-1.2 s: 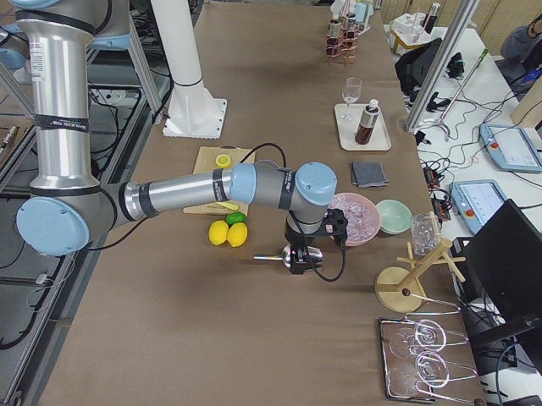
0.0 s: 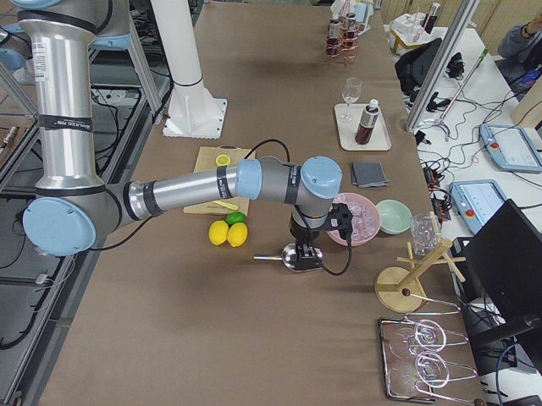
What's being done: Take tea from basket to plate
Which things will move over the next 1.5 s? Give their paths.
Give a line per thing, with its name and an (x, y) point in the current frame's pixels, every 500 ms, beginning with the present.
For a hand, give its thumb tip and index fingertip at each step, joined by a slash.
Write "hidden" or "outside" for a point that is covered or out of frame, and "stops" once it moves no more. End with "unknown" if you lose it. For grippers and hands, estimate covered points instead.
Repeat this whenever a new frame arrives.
seated person's hand: (538, 21)/(540, 24) (537, 30)/(540, 35) (537, 37)/(540, 42) (538, 43)/(540, 48)

